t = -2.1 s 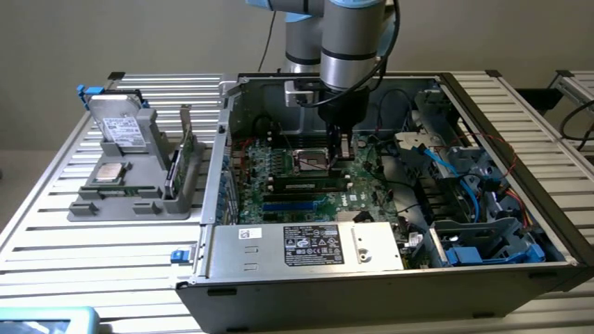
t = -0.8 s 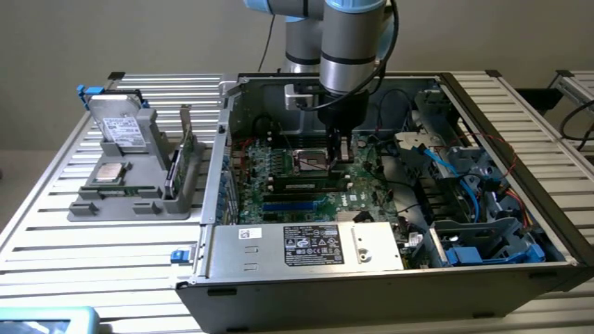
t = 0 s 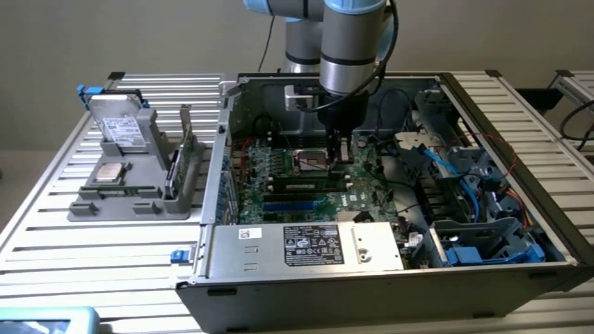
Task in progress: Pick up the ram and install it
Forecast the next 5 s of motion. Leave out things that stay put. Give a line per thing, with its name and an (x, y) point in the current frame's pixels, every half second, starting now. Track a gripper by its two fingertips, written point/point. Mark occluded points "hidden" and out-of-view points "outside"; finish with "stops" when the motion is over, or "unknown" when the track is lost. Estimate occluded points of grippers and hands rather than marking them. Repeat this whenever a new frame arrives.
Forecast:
gripper: (333, 179)/(333, 179) (333, 179)/(333, 180) (329, 176)/(329, 177) (319, 176)/(319, 176) (307, 176)/(307, 176) (301, 176)/(301, 176) (298, 177)/(298, 177) (297, 179)/(297, 179) (297, 180)/(297, 180) (298, 174)/(298, 174) (298, 170)/(298, 170)

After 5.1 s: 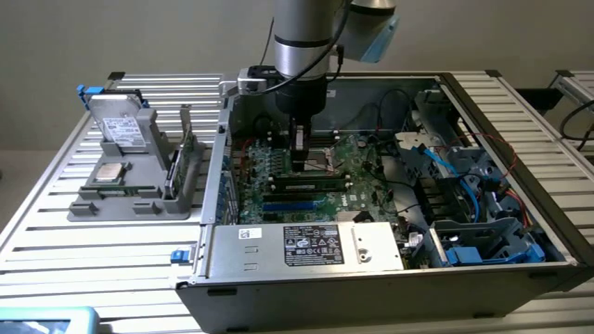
gripper: (298, 169)/(298, 170) (298, 168)/(298, 169) (300, 168)/(300, 168) (307, 168)/(307, 168) stops

